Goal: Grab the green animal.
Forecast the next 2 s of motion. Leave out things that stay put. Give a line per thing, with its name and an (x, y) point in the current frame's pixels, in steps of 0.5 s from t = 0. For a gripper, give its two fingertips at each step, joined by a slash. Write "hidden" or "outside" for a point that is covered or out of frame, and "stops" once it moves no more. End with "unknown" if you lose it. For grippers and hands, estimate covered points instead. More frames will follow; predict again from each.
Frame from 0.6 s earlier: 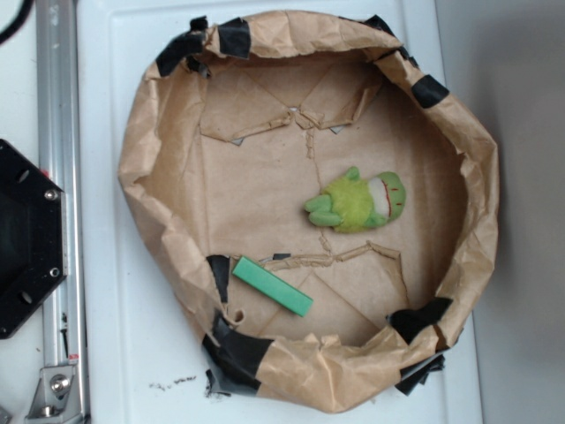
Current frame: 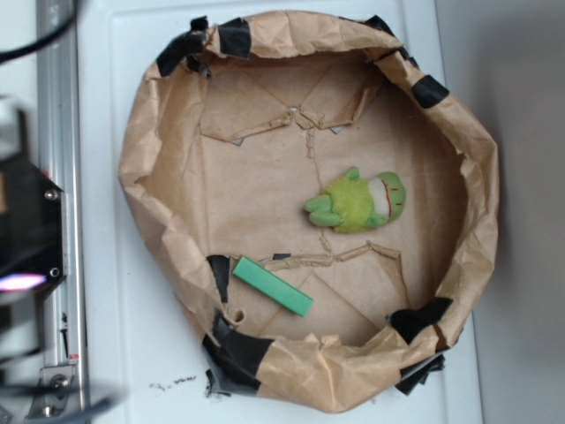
green plush frog: (357, 202) (357, 202) (357, 202) (357, 205) (311, 184)
black robot gripper: outside (235, 133)/(218, 217) (366, 157)/(353, 231) (360, 182)/(358, 228) (316, 159)/(313, 207)

